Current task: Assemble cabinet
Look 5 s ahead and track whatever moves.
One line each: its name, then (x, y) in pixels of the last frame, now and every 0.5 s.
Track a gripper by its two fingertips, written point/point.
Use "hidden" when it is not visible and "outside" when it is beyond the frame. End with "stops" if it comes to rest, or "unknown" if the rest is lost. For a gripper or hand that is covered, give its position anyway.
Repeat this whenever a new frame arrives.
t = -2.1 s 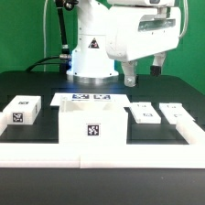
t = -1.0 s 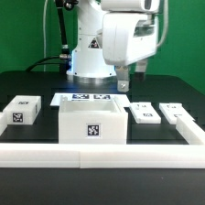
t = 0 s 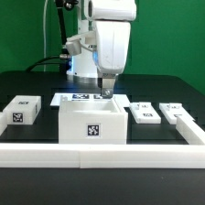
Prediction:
white cabinet body: (92, 121) (92, 121) (92, 121) (92, 121) (92, 121) (91, 121) (90, 120) (89, 120) (117, 128) (146, 131) (158, 133)
gripper: (106, 97)/(101, 88) (105, 97)/(100, 88) (99, 99)/(95, 89) (100, 106)/(97, 96) (102, 116)/(99, 103) (101, 112)/(99, 106) (100, 109)/(100, 109) (101, 111)/(100, 111) (126, 118)/(126, 118) (155, 121)/(154, 120) (166, 122)/(166, 121)

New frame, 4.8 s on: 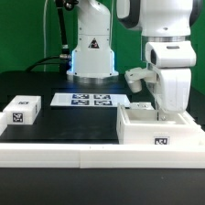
gripper: (163, 122)/(162, 121) (166, 122)/(166, 121) (169, 127)/(162, 117) (169, 128)/(160, 114) (171, 104)/(163, 94) (170, 101)/(165, 93) (177, 104)/(172, 96) (178, 114)/(173, 104) (178, 113)/(174, 106) (175, 110)/(175, 109) (175, 109)/(174, 108)

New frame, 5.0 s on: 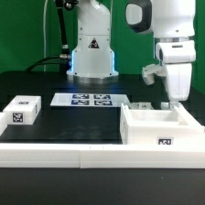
white cabinet door: (176, 112) (168, 97) (160, 98) (162, 100) (162, 100) (163, 100) (163, 100) (165, 104) (166, 108) (169, 113) (172, 117)
gripper: (175, 109)/(174, 108) (165, 93)/(165, 93) (158, 94)/(158, 94) (161, 97)/(160, 96) (161, 97)/(161, 96) (161, 96)/(161, 95) (161, 96)/(161, 95) (163, 102)/(162, 101) (163, 102)/(162, 102) (167, 109)/(166, 108) (169, 115)/(169, 113)

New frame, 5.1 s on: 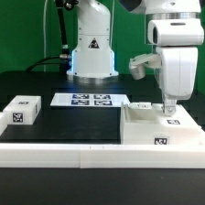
gripper: (169, 115)/(169, 113) (170, 117)/(167, 111) (171, 121)/(165, 108) (166, 109)/(161, 98) (152, 97)/(151, 87) (152, 98)/(151, 88) (152, 97)/(148, 89) (151, 99)/(147, 90) (150, 106)/(146, 97) (147, 111)/(143, 101) (144, 114)/(142, 107)

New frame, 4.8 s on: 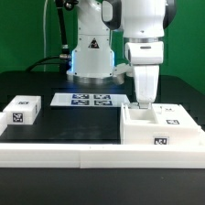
white cabinet door: (145, 113) (145, 112) (144, 111) (143, 108) (140, 104) (138, 101) (136, 98) (135, 96) (134, 98) (134, 101) (136, 104)
gripper: (144, 115)/(142, 106) (143, 111)/(143, 109) (143, 111)/(143, 110) (141, 95)/(141, 94) (135, 92)/(135, 92) (137, 96)/(137, 95) (137, 96)/(137, 95) (134, 92)/(134, 91) (131, 96)/(131, 95) (133, 97)/(133, 96) (129, 98)/(129, 97)

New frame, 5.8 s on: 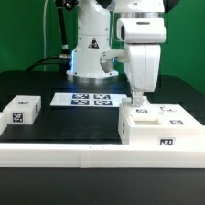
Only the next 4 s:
white cabinet door: (140, 109) (142, 110) (146, 116) (147, 118) stops
gripper: (136, 105)/(136, 104) (137, 106)/(136, 105) (143, 114)/(142, 112) (143, 114)/(142, 113) (145, 119)/(140, 110) (146, 122)/(139, 107) (134, 102)/(143, 93) (138, 100)/(151, 92) (125, 100)/(157, 95)

